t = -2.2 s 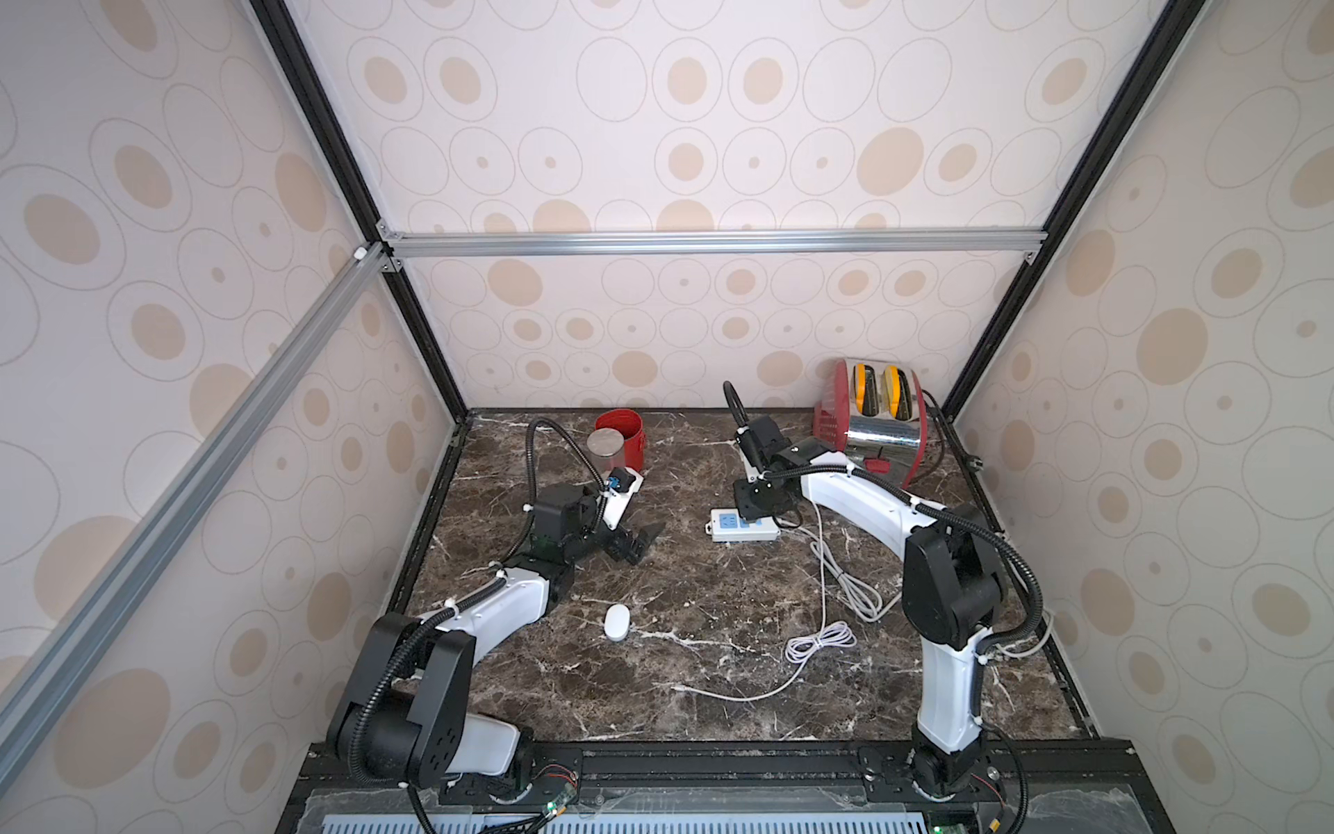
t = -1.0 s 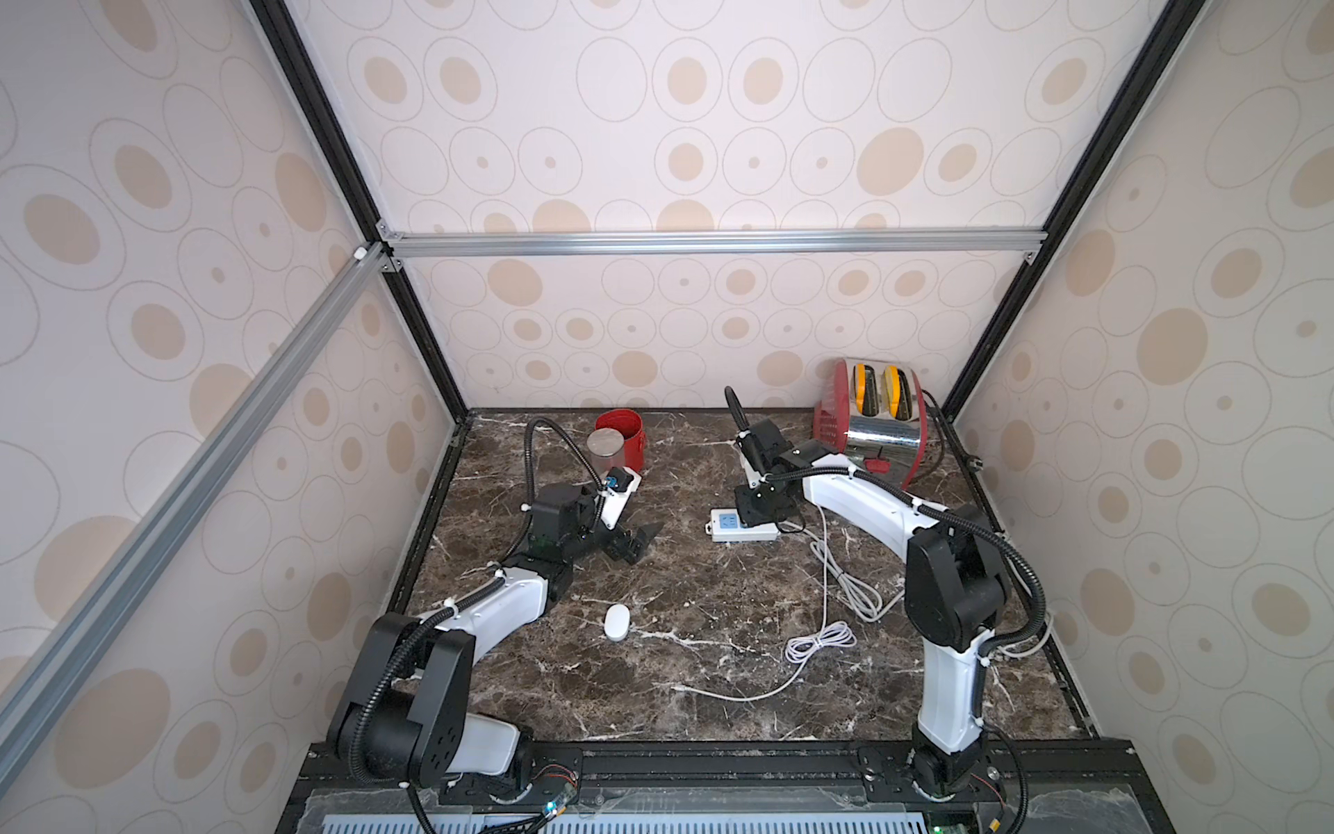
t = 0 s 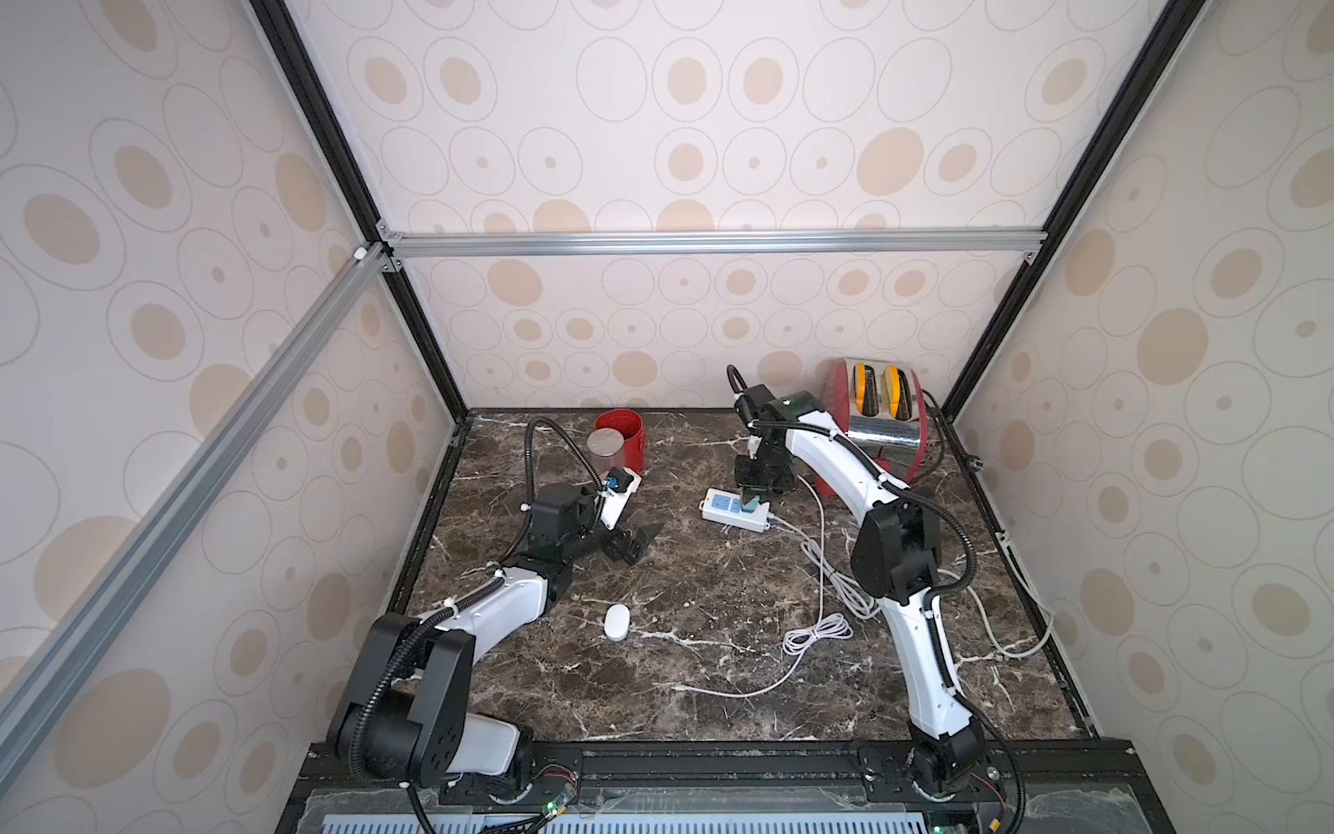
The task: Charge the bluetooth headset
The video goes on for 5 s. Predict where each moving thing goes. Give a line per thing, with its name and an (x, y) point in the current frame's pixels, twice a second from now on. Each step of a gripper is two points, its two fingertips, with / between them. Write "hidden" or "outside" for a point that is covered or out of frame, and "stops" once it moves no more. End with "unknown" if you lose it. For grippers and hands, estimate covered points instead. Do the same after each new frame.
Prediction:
white power strip: (736, 511) (732, 503) (732, 507) (729, 519) (728, 538) stops
teal charger plug: (748, 500) hidden hidden hidden (723, 505) (726, 524) (735, 532) stops
right gripper: (740, 498)/(759, 502) (736, 488)/(753, 492) (725, 486)/(743, 491) (717, 494)/(736, 498) (717, 503)/(734, 504) (720, 526)/(736, 524) (727, 532)/(744, 530) stops

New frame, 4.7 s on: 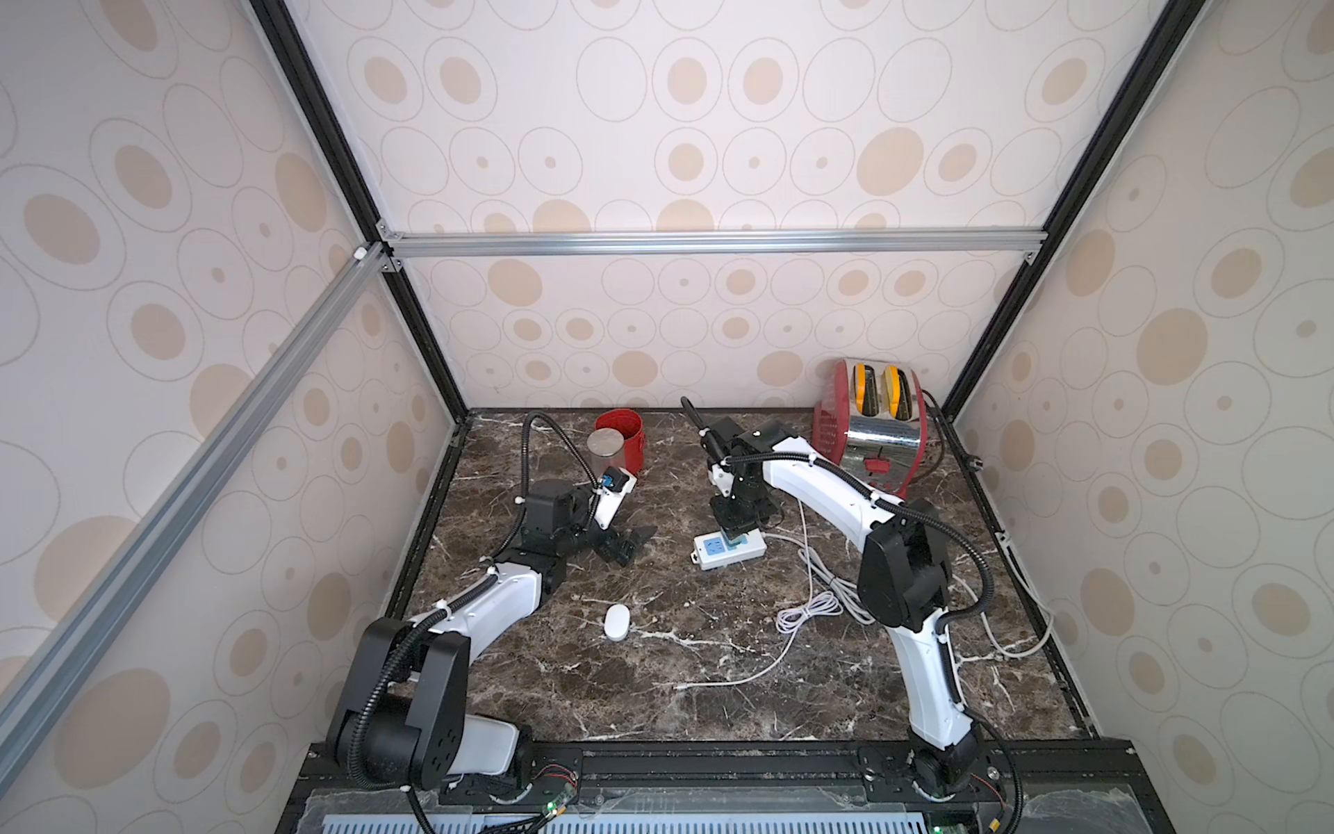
white charging cable: (792, 603) (792, 603) (792, 603) (792, 602) (790, 601) (790, 600) (790, 600) (790, 598) (787, 585) (785, 580) (784, 575)
left gripper: (630, 563)/(652, 530) (629, 563)/(652, 530) (627, 560)/(652, 527) (621, 541)/(642, 505) (602, 534)/(613, 493) (581, 544)/(583, 511) (580, 547)/(580, 515) (590, 549)/(589, 516) (623, 552)/(626, 524) (653, 559)/(658, 538) (676, 565)/(684, 548)
right gripper: (725, 536)/(742, 532) (723, 540)/(742, 536) (722, 543)/(743, 538) (714, 558)/(746, 549) (723, 649)/(748, 646) (706, 686)/(724, 687) (700, 690)/(712, 694) (708, 676)/(716, 681) (738, 626)/(744, 630) (727, 606)/(734, 610) (716, 586)/(723, 591)

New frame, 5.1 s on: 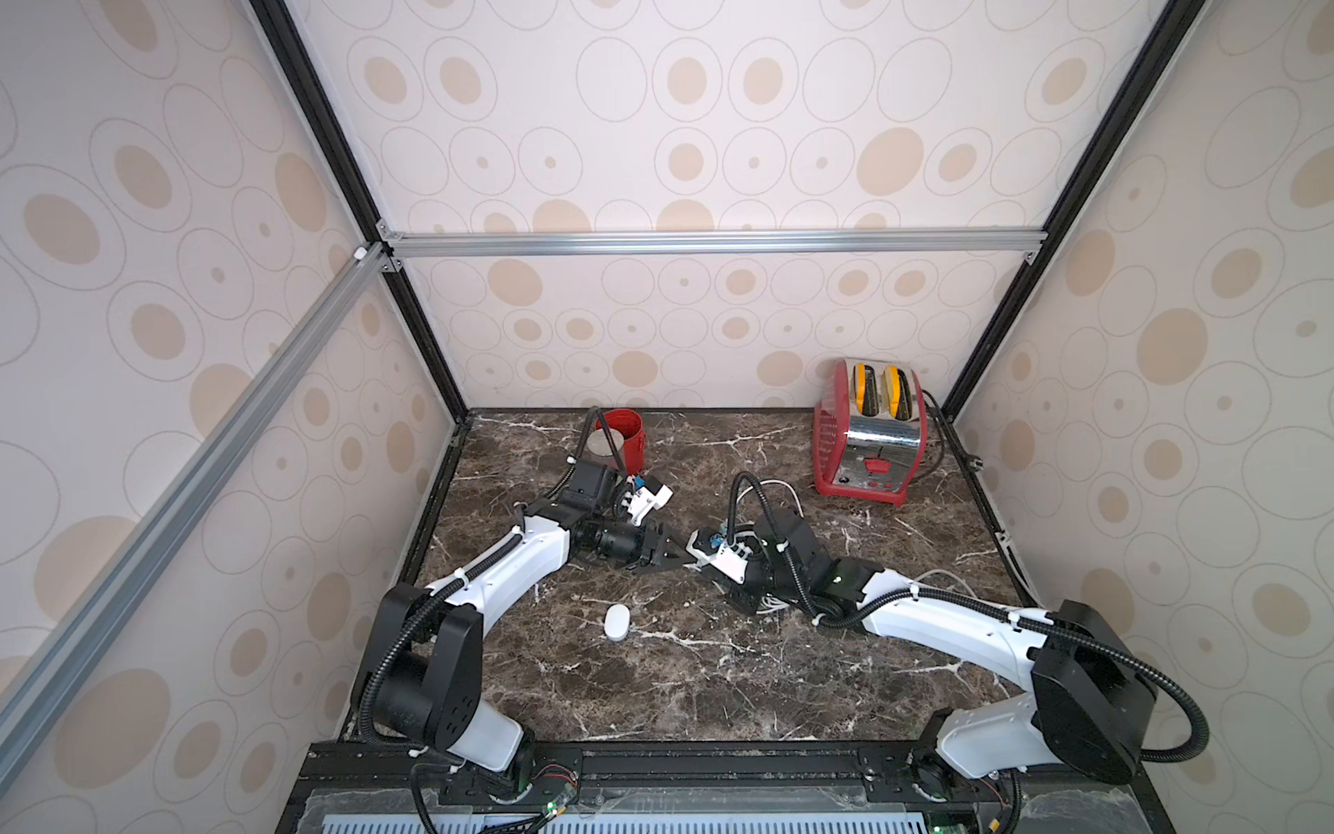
left gripper: (675, 565)/(684, 548) (678, 564)/(685, 551) (685, 556)/(690, 548) (691, 549)/(694, 543) (684, 551)/(690, 538) (661, 558)/(671, 539) (633, 566)/(645, 543) (604, 622)/(630, 605) stops
right gripper: (713, 582)/(719, 586) (712, 580)/(718, 585) (715, 581)/(722, 585) (707, 565)/(713, 569) (699, 554)/(705, 558) (706, 578)/(712, 582) (717, 616)/(723, 620) (701, 625)/(708, 630) (686, 628)/(693, 632) (673, 631)/(680, 635) (669, 633)/(675, 637)

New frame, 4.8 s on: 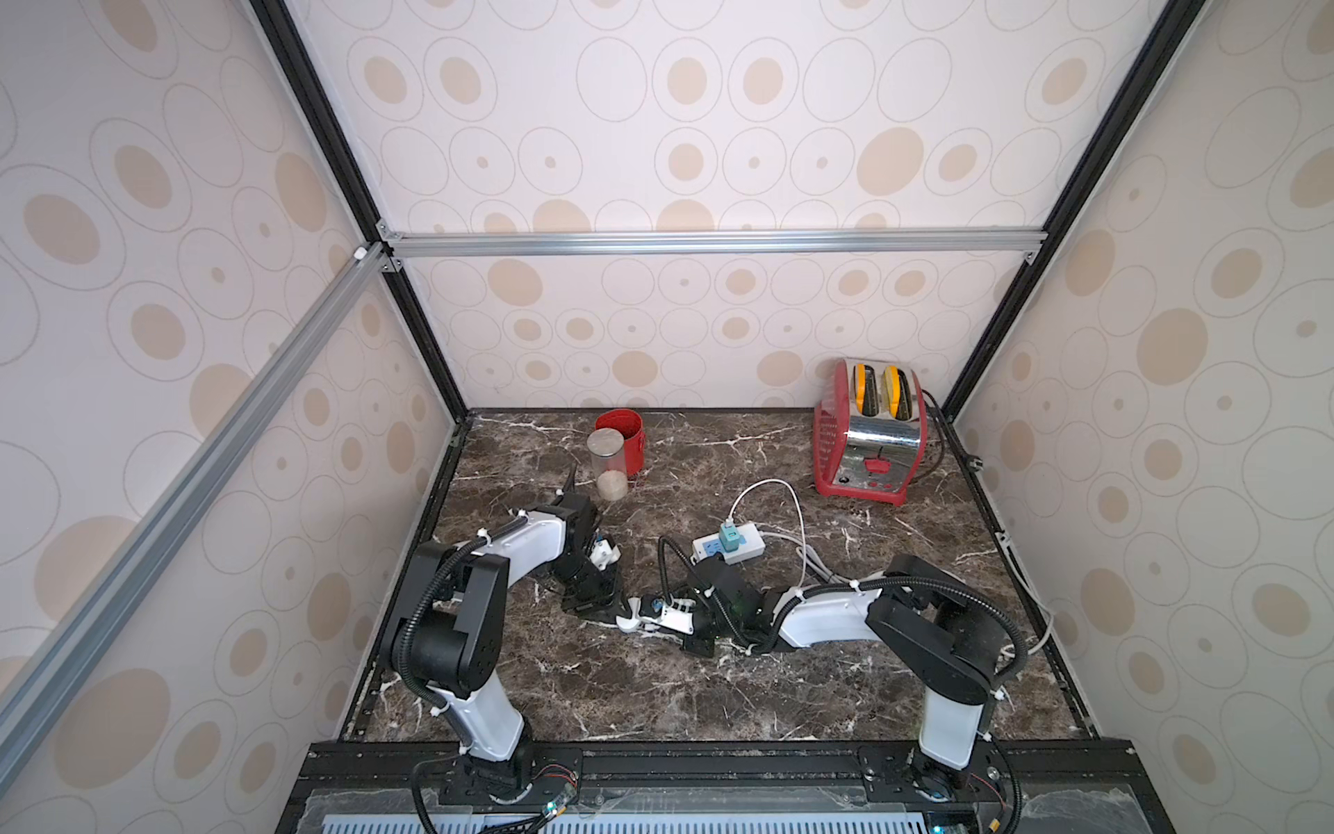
right gripper: (669, 634)/(675, 638) (670, 630)/(676, 634) (671, 623)/(677, 627) (669, 618)/(675, 622) (669, 612)/(675, 616) stops

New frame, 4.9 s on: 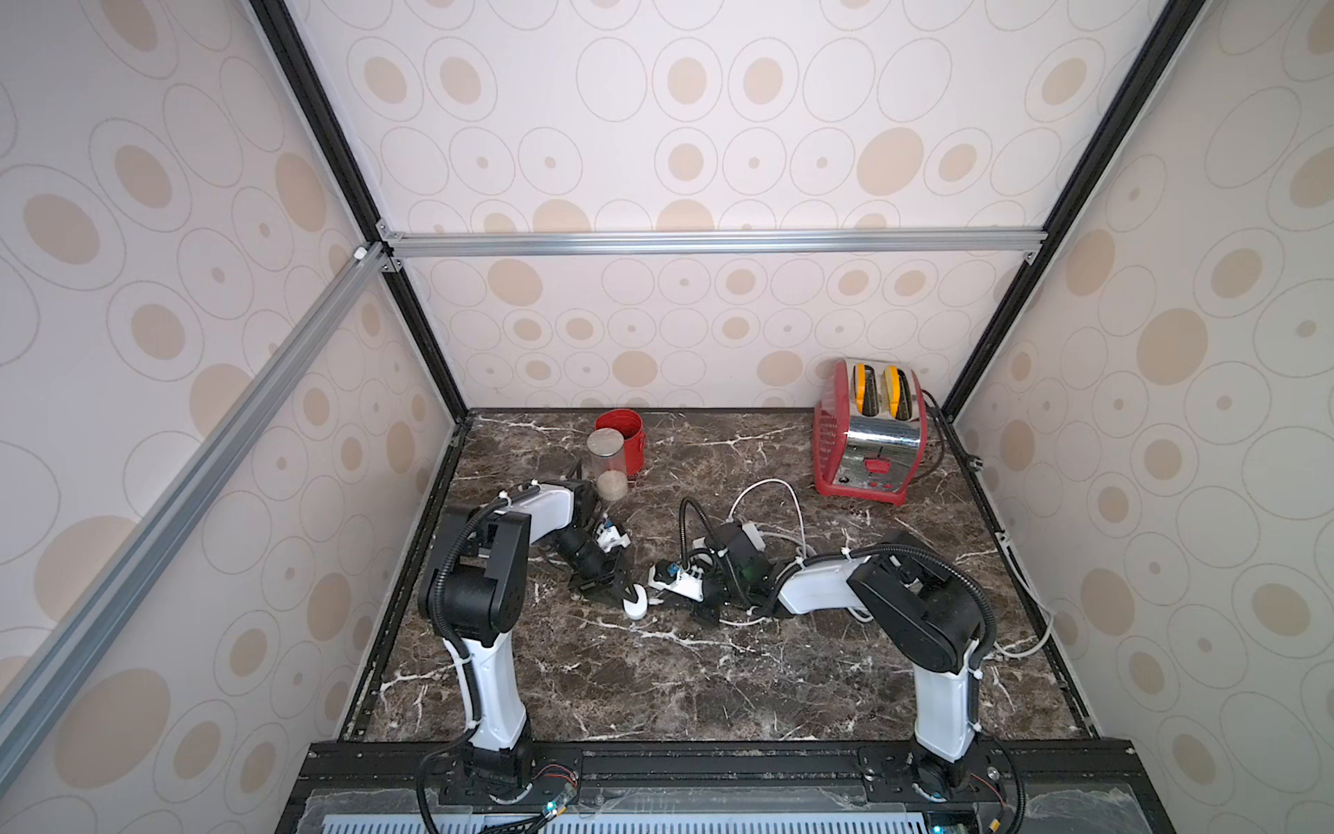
right gripper: (673, 605)/(680, 609) (673, 605)/(680, 609) (677, 607)/(683, 611) (680, 609)/(686, 613) (681, 611)/(688, 615) (689, 615)/(696, 619) (688, 613)/(694, 617) (690, 616)/(697, 620) (692, 617)/(699, 622) (694, 617)/(700, 623) (723, 610)/(739, 623)

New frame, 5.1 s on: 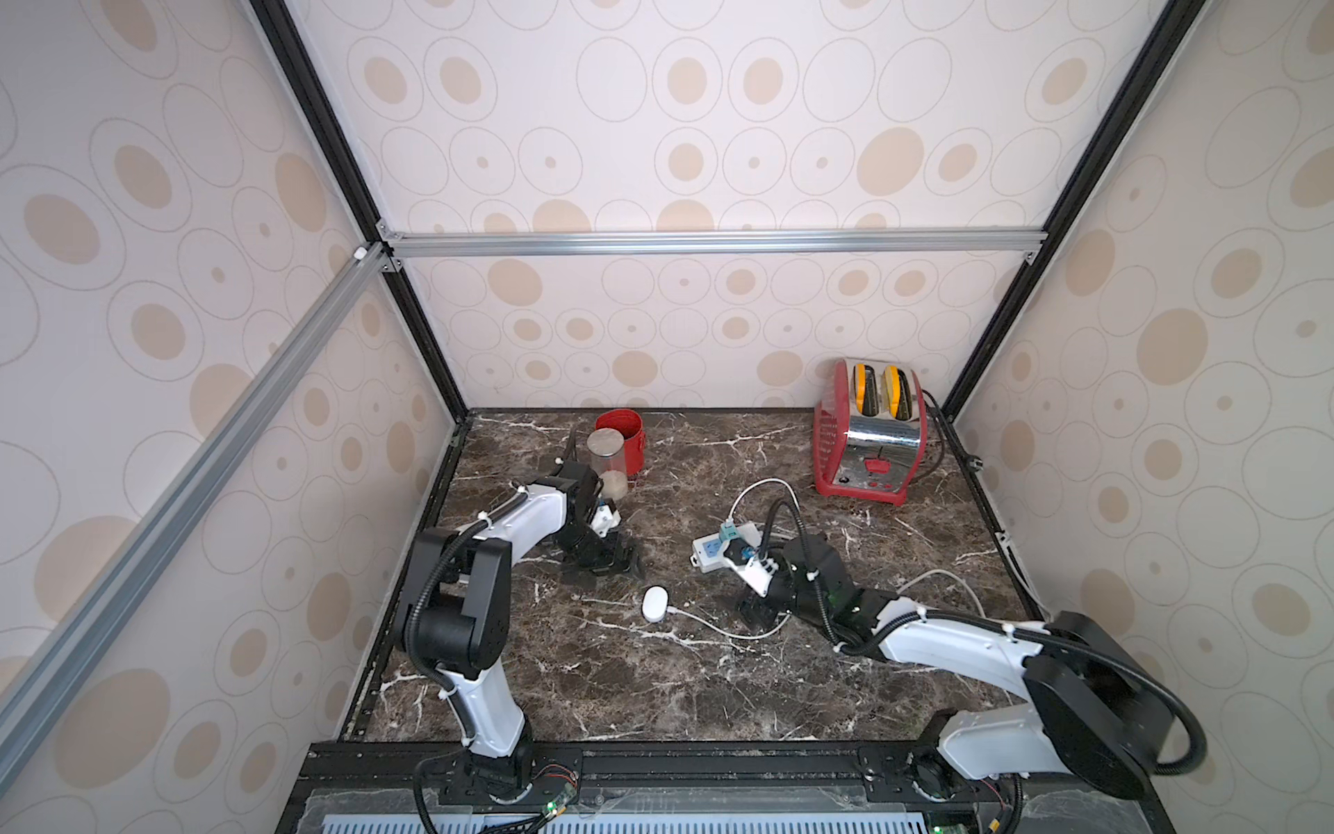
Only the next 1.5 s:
left gripper: (623, 590)/(646, 578) (552, 567)/(575, 555) (520, 563)/(557, 561) (515, 561)/(550, 559)
right gripper: (734, 607)/(753, 623) (832, 538)/(838, 521) (839, 555)/(846, 533) (845, 555)/(851, 532)

